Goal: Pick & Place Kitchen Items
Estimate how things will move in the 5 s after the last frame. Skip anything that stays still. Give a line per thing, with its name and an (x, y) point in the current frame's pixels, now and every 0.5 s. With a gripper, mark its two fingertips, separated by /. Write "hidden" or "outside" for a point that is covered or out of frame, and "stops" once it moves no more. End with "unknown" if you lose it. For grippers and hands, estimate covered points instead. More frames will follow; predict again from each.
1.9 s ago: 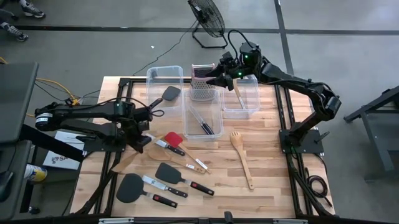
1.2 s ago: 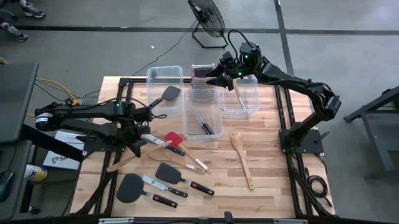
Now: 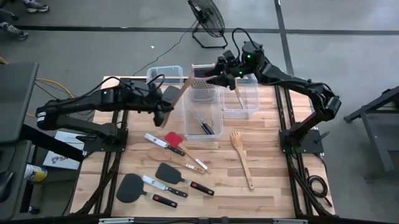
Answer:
flat wooden spatula: (176, 103) (182, 98) (189, 92) (194, 89) (196, 91) (198, 93) (200, 92) (201, 90) (221, 70) (239, 70) (237, 75)
robot's left gripper: (173, 104)/(174, 107) (187, 95)/(188, 97) (190, 92)/(191, 95) (191, 93)/(192, 96) (196, 96)/(197, 99) (197, 98)/(198, 101) (197, 98)/(198, 101) (193, 91)/(196, 99) (187, 85)/(191, 93) stops
robot's right gripper: (207, 81)/(204, 75) (201, 88)/(197, 78) (199, 87)/(196, 76) (193, 90)/(190, 78) (193, 90)/(190, 79) (196, 88)/(193, 82) (196, 88)/(194, 85) (197, 81)/(196, 78) (216, 62)/(216, 59) (230, 60)/(232, 58) (226, 69)/(228, 67)

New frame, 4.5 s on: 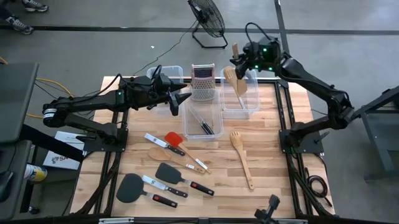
flat wooden spatula: (239, 70) (237, 75) (235, 80) (234, 84) (236, 86) stops
robot's left gripper: (187, 84)/(191, 93) (187, 84)/(191, 92) (187, 85)/(191, 93) (186, 85)/(191, 93) (186, 85)/(191, 93) (181, 84)/(186, 91) (172, 87)/(178, 93) (163, 92)/(170, 97) (154, 92)/(161, 96) (152, 103)/(159, 106) (156, 115)/(161, 118)
robot's right gripper: (230, 60)/(232, 58) (226, 69)/(228, 67) (222, 73)/(225, 71) (224, 76)/(227, 74) (227, 77)/(229, 75) (226, 80)/(232, 77) (227, 72)/(233, 69) (228, 60)/(233, 56) (235, 55)/(239, 50) stops

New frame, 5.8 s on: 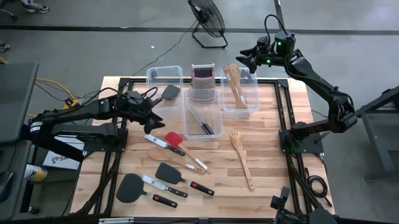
metal icing spatula with black handle: (165, 144) (165, 144) (165, 144) (165, 144) (165, 144) (164, 146) (158, 147) (153, 140) (151, 125) (155, 110) (165, 101)
robot's left gripper: (163, 119)/(165, 125) (166, 123)/(166, 131) (170, 135)/(167, 144) (170, 140)/(167, 149) (172, 143)/(167, 151) (171, 145)/(168, 151) (167, 148)/(166, 150) (160, 141)/(159, 143) (159, 121)/(158, 123) (164, 111)/(163, 113) (171, 100)/(170, 101)
robot's right gripper: (236, 58)/(240, 52) (236, 60)/(240, 55) (238, 68)/(242, 63) (242, 73)/(246, 68) (245, 81)/(249, 75) (244, 83)/(248, 77) (244, 84)/(248, 78) (243, 86)/(247, 80) (238, 101)/(238, 94) (213, 112)/(212, 104) (198, 118)/(198, 110)

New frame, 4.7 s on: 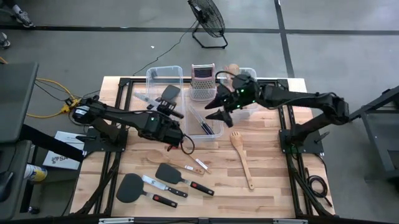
metal icing spatula with black handle: (158, 105) (169, 98) (179, 96) (191, 99) (192, 99) (193, 99) (192, 97) (194, 85) (198, 87) (201, 91) (204, 95)
robot's left gripper: (166, 106)/(165, 107) (175, 99)/(174, 100) (187, 101)/(185, 101) (197, 103)/(195, 104) (199, 103)/(197, 104) (199, 102)/(197, 102) (201, 101)/(196, 103) (196, 96)/(193, 99) (170, 90)/(173, 97) (152, 90)/(158, 96) (168, 111)/(173, 116)
robot's right gripper: (206, 117)/(205, 108) (198, 112)/(197, 104) (204, 106)/(201, 100) (207, 112)/(203, 107) (206, 119)/(201, 114) (203, 118)/(201, 115) (201, 115)/(199, 113) (199, 102)/(199, 100) (207, 100)/(208, 98) (209, 110)/(211, 108) (210, 111)/(212, 109)

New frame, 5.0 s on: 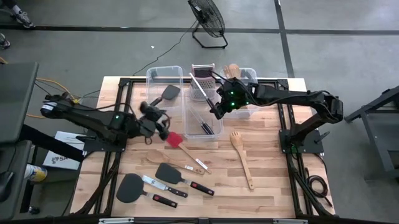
metal icing spatula with black handle: (204, 95) (206, 92) (204, 91) (199, 101) (200, 108) (200, 116) (200, 119) stops
robot's left gripper: (168, 111)/(173, 116) (173, 105)/(176, 111) (168, 98)/(170, 104) (168, 97)/(170, 103) (168, 97)/(170, 102) (168, 97)/(170, 102) (168, 98)/(170, 103) (169, 100)/(170, 106) (167, 102)/(168, 107) (162, 101)/(164, 106) (163, 102)/(164, 107)
robot's right gripper: (210, 111)/(212, 109) (212, 108)/(215, 107) (211, 108)/(214, 106) (206, 117)/(208, 115) (208, 125)/(210, 123) (210, 127)/(213, 125) (208, 127)/(212, 125) (207, 121)/(210, 119) (219, 118)/(222, 116) (243, 135)/(247, 132) (249, 153)/(255, 149)

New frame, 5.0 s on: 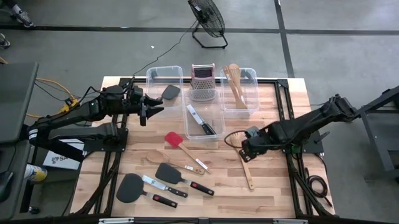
wooden fork: (242, 158) (242, 158) (242, 158) (242, 157) (241, 154) (240, 147) (243, 137) (246, 127) (247, 117) (247, 102) (245, 82)
robot's right gripper: (249, 153)/(255, 149) (243, 162)/(251, 158) (241, 165)/(247, 162) (242, 164)/(247, 163) (244, 162)/(246, 161) (242, 155)/(244, 154) (248, 139)/(250, 138) (251, 139)/(252, 138) (253, 134)/(254, 132) (253, 107)/(255, 106) (245, 89)/(247, 87)

